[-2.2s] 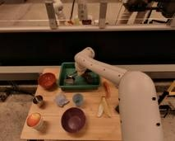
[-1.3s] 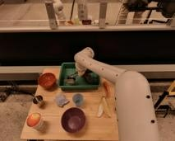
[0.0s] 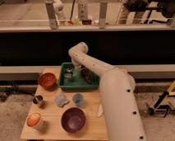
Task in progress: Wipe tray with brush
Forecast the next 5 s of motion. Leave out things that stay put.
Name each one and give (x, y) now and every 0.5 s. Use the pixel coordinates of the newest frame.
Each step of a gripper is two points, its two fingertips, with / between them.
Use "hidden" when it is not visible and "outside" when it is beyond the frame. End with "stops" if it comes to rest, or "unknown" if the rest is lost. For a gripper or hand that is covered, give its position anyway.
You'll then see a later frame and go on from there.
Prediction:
dish brush: (70, 71) (71, 74) (72, 77) (73, 77) (74, 75) (72, 73) (68, 74) (70, 75) (73, 77) (76, 78) (75, 77)
robot's right gripper: (76, 65)/(76, 64) (74, 66)/(73, 66) (76, 70)/(76, 69) (80, 71)/(79, 70) (81, 69)/(81, 68) (79, 66)/(78, 65) (74, 66)/(74, 65) (74, 69)/(74, 68) (77, 72)/(77, 71) (83, 71)/(82, 71) (83, 69)/(82, 68)

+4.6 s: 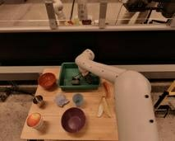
dish brush: (77, 78) (74, 76) (72, 75) (69, 78) (70, 79) (74, 80) (77, 79) (75, 77) (72, 76) (70, 78) (68, 79)
robot's right gripper: (83, 71)/(82, 70) (82, 68)/(81, 67) (77, 66)/(77, 66) (74, 69)/(74, 68) (74, 72)/(74, 71) (79, 73)/(79, 72) (83, 72)/(82, 71) (81, 68)/(80, 68) (75, 67)/(74, 66) (72, 68)/(72, 67) (72, 71)/(71, 70)

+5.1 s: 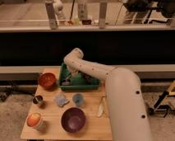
dish brush: (67, 80) (70, 79) (72, 79) stops
robot's right gripper: (72, 71)/(72, 71) (76, 73)/(75, 72) stops

